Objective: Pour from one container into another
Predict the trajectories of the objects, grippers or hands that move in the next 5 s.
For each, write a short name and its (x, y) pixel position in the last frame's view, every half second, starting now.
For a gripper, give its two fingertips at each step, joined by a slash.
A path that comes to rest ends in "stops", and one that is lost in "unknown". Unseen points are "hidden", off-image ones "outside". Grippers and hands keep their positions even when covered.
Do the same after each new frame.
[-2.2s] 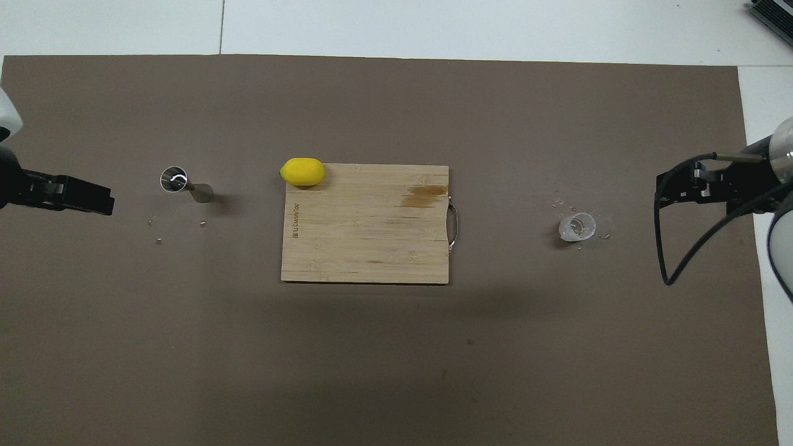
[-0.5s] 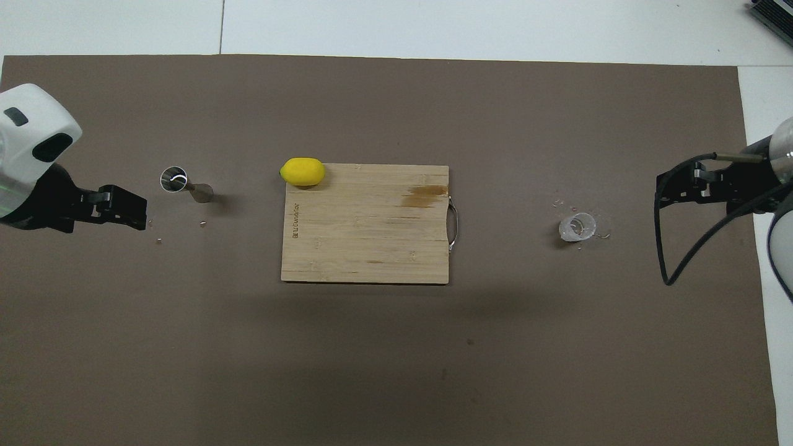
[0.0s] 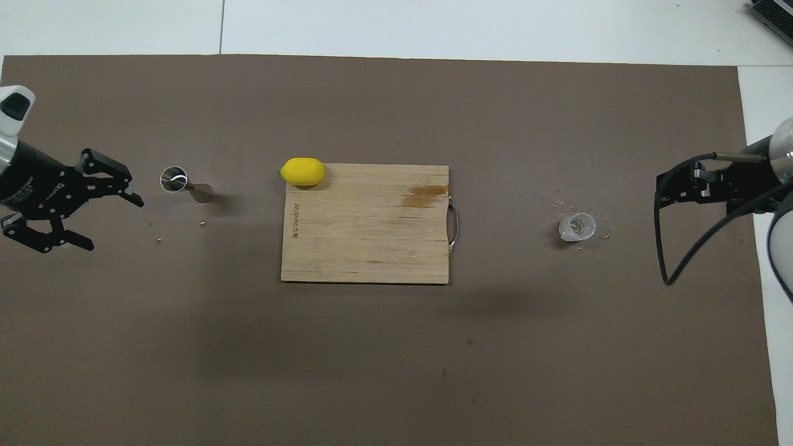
metal jigger: (186, 185) (186, 185) (186, 185) (186, 185) (186, 185) (186, 185) (186, 185) (187, 185) (200, 174) (267, 176) (346, 185)
robot's left gripper: (136, 203)/(90, 244) (123, 173)/(113, 227) (131, 176)/(147, 221) (131, 171)/(153, 210) (147, 168)/(170, 206) (159, 165)/(182, 202) (164, 164)/(186, 199) (172, 168)/(185, 188) (177, 158)/(189, 179) (253, 154)/(260, 180) (353, 166)/(358, 194)
robot's right gripper: (727, 210)/(659, 201) (727, 210)/(659, 201) (727, 210)/(659, 201) (722, 210)/(654, 202) (701, 212)/(633, 205) (706, 218)/(638, 212) (712, 220)/(644, 212) stops

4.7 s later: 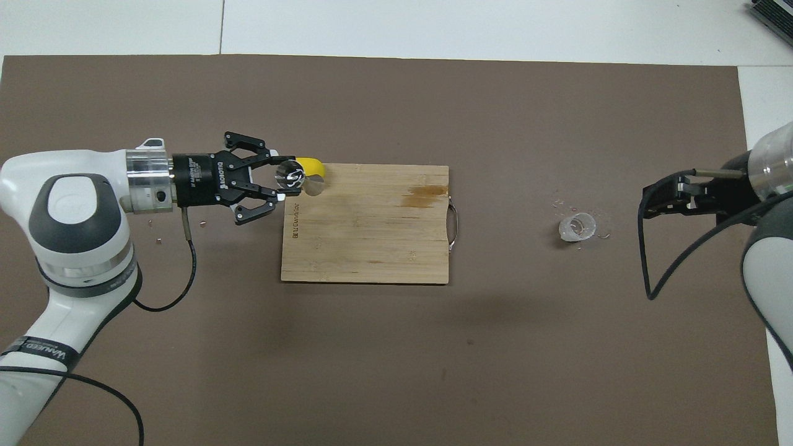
metal jigger: (299, 178) (373, 188) (409, 193) (416, 196) stops
robot's left gripper: (293, 161)/(298, 188) (381, 170)/(389, 196) (409, 174)/(421, 198) (413, 181)/(425, 204) (412, 181)/(426, 205) (420, 183)/(442, 227) (403, 178)/(414, 230) (331, 175)/(315, 229) (292, 157)/(259, 203) (228, 151)/(175, 166) (142, 178)/(83, 178)
robot's right gripper: (716, 219)/(648, 211) (718, 219)/(649, 211) (719, 221)/(650, 209) (686, 229)/(631, 195) (653, 228)/(621, 184) (620, 225)/(606, 180) (608, 243)/(596, 199) (603, 248)/(594, 207) (592, 250)/(582, 209) (579, 247)/(570, 206) (576, 248)/(569, 209)

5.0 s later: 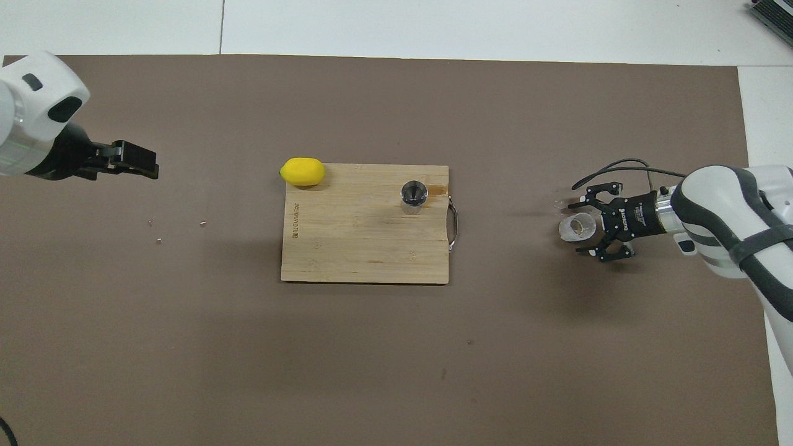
small clear plastic cup: (576, 228) (571, 219) (550, 199) (532, 189) (505, 176) (467, 178) (445, 183) (442, 182) (437, 177) hidden hidden
robot's left gripper: (138, 180)/(79, 179) (107, 211)/(39, 203) (86, 223)/(16, 215) (96, 229)/(24, 221) (92, 229)/(20, 221) (87, 229)/(15, 222) stops
robot's right gripper: (576, 247)/(569, 210) (569, 235)/(566, 213) (543, 215)/(541, 192) (520, 200)/(518, 175) (493, 191)/(492, 166) (466, 197)/(464, 172) (458, 205)/(452, 179) (460, 197)/(453, 172) (449, 189)/(442, 164) (445, 187)/(436, 163) (452, 186)/(442, 162)

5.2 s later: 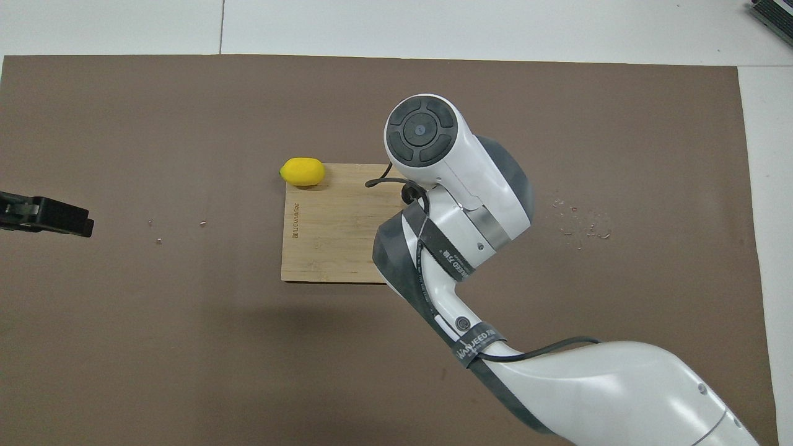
robot's left gripper: (84, 224)/(11, 221) (90, 219)/(18, 216) (88, 219)/(15, 217) (90, 213)/(19, 210) (100, 215)/(30, 212) (98, 212)/(28, 210) (99, 207)/(30, 204) (104, 206)/(35, 207) stops
robot's right gripper: (451, 186)/(440, 162) (451, 185)/(438, 162) (451, 187)/(437, 164) (450, 189)/(436, 166) (451, 188)/(437, 166) (451, 189)/(437, 167) (452, 190)/(437, 168) (449, 194)/(436, 172) (462, 188)/(451, 164) (483, 184)/(475, 160) (520, 184)/(513, 161)

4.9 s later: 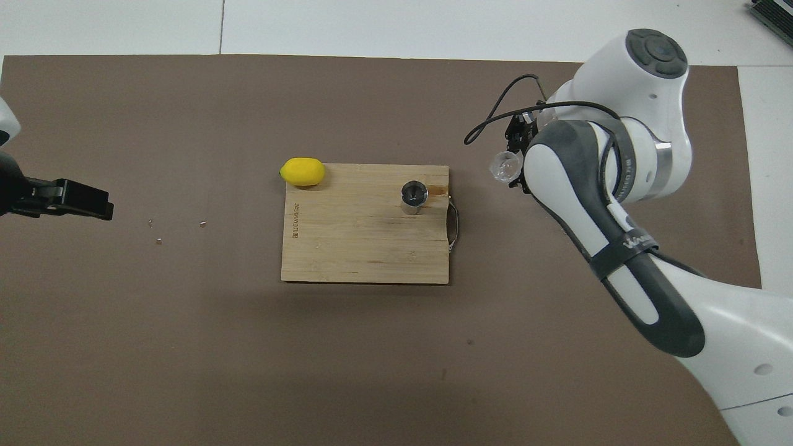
small clear plastic cup: (506, 166) (547, 187) (571, 208) (573, 218) stops
robot's right gripper: (513, 183)/(506, 160) (541, 202)/(537, 179) (567, 221)/(563, 199) (569, 232)/(564, 205) (593, 242)/(579, 202) (630, 240)/(600, 209) (637, 227)/(593, 215) (644, 213)/(590, 209) (718, 194)/(651, 190) (735, 211)/(668, 202) (712, 218)/(646, 209)

